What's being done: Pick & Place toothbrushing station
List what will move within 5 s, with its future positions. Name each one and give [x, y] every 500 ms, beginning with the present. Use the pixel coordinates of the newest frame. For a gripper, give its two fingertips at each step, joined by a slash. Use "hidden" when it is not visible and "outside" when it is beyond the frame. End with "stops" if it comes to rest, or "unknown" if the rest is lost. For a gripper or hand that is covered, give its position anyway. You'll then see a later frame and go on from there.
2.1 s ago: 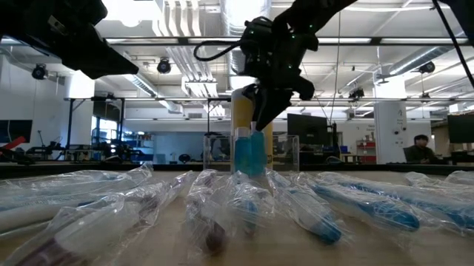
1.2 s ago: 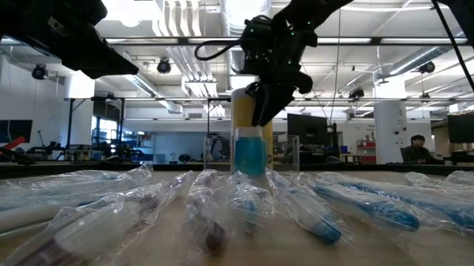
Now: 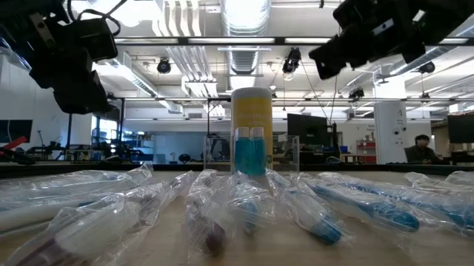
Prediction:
wrapped white and teal toothbrush: [48, 185] [48, 185] [48, 185] [48, 186] [57, 180] [104, 144] [200, 73] [215, 90] [222, 118] [225, 127] [229, 136]
robot's left gripper: [108, 103]/[108, 103] [59, 124]/[58, 121] [64, 148]/[73, 131] [70, 186]/[84, 187] [78, 190]/[79, 191] [159, 121]/[159, 121] [209, 34]/[209, 34] [218, 66]/[218, 66] [220, 97]/[220, 97] [220, 111]/[221, 110] [212, 104]/[217, 98]
robot's right gripper: [309, 56]/[309, 56] [319, 71]/[319, 71] [352, 46]/[352, 46] [356, 40]/[356, 40] [354, 47]/[354, 47] [355, 53]/[355, 53] [352, 54]/[352, 54] [350, 53]/[350, 53] [349, 54]/[349, 54] [350, 57]/[350, 57] [350, 58]/[350, 58]

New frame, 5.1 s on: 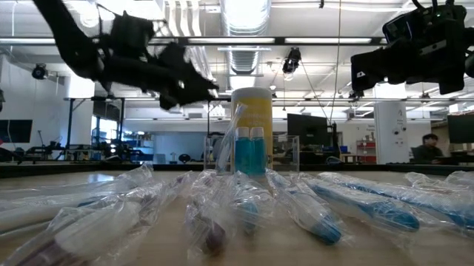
wrapped blue toothbrush: [464, 180] [464, 180] [464, 180] [464, 180] [464, 180] [464, 180] [464, 180] [463, 180] [461, 181] [416, 129] [330, 86]
wrapped pink toothbrush: [448, 187] [448, 187] [448, 187] [448, 187] [448, 187] [448, 187] [448, 187] [445, 187] [441, 186] [437, 185] [437, 185]
robot's left gripper: [210, 89]/[213, 81] [165, 66]/[165, 66] [132, 60]/[132, 59] [128, 59]/[128, 59] [128, 69]/[127, 69] [125, 69]/[124, 68] [124, 74]/[123, 74] stops
robot's right gripper: [351, 59]/[351, 59] [351, 60]/[351, 60] [347, 46]/[347, 46] [351, 51]/[351, 51] [401, 57]/[401, 58] outside outside outside [472, 215]/outside [368, 122]/[368, 122] [279, 37]/[279, 38]

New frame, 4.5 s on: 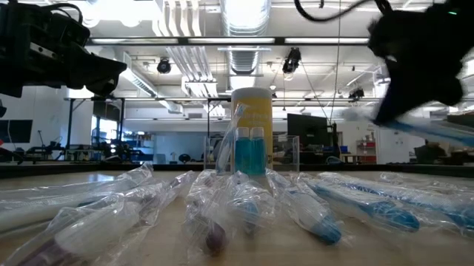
wrapped blue toothbrush: [416, 129] [330, 86] [278, 85] [275, 118] [277, 132] [278, 135] stops
robot's right gripper: [368, 122]/[368, 122] [279, 37]/[279, 38] [273, 75]/[273, 75] [268, 110]/[268, 110] [268, 122]/[268, 123] [270, 130]/[272, 132] [269, 104]/[273, 110] [291, 71]/[291, 79] [348, 97]/[348, 99] [400, 138]/[400, 139] [402, 191]/[416, 200]

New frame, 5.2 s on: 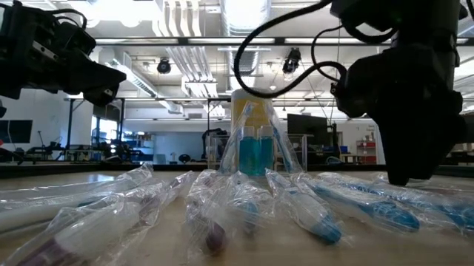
wrapped pink toothbrush: [437, 185] [437, 188] [413, 171] [357, 129] [301, 87] [295, 85] [296, 98] [292, 115] [288, 129] [286, 128] [284, 128]
robot's right gripper: [406, 202]/[422, 205] [415, 216]/[418, 214] [377, 184]/[377, 184] [283, 28]/[283, 28] [276, 42]/[276, 42] [289, 59]/[290, 60] [282, 77]/[283, 78] [279, 108]/[279, 108] [279, 107]/[279, 108] [277, 96]/[283, 99] [295, 67]/[299, 70]

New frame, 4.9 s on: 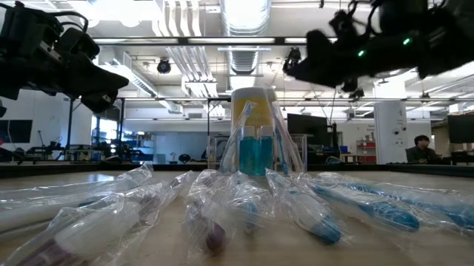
wrapped white and teal toothbrush: [68, 202] [68, 202] [68, 202] [68, 202] [68, 202] [68, 202] [68, 202] [68, 202] [68, 201] [68, 200] [70, 172]
robot's left gripper: [124, 89]/[124, 89] [125, 86]/[125, 85] [126, 84]/[125, 83] [126, 83]/[125, 82] [122, 61]/[122, 61] [126, 27]/[126, 26] [132, 49]/[132, 41] [90, 138]/[109, 129] [115, 171]/[131, 175] [97, 211]/[110, 218] [60, 208]/[60, 215]
robot's right gripper: [288, 74]/[294, 77] [329, 55]/[329, 56] [350, 55]/[350, 55] [353, 64]/[353, 64] [353, 53]/[353, 53] [356, 66]/[356, 66] [355, 66]/[355, 66] [354, 69]/[354, 69] stops

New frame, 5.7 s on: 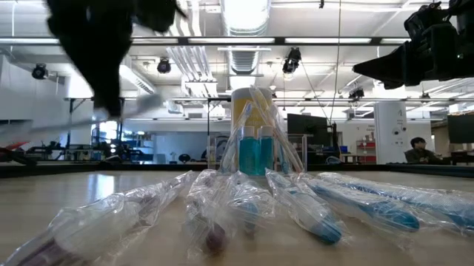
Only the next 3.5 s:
wrapped white and teal toothbrush: [74, 123] [101, 72] [150, 68] [171, 57] [171, 54] [170, 53] [186, 37] [210, 49]
robot's left gripper: [119, 108]/[119, 108] [122, 46]/[122, 46] [153, 36]/[153, 36] [168, 32]/[168, 32] [170, 26]/[170, 26] [152, 45]/[152, 45] [165, 9]/[165, 9] [203, 29]/[203, 29]
robot's right gripper: [353, 69]/[353, 69] [352, 68]/[352, 68] [352, 65]/[352, 65] [352, 55]/[352, 55] stops

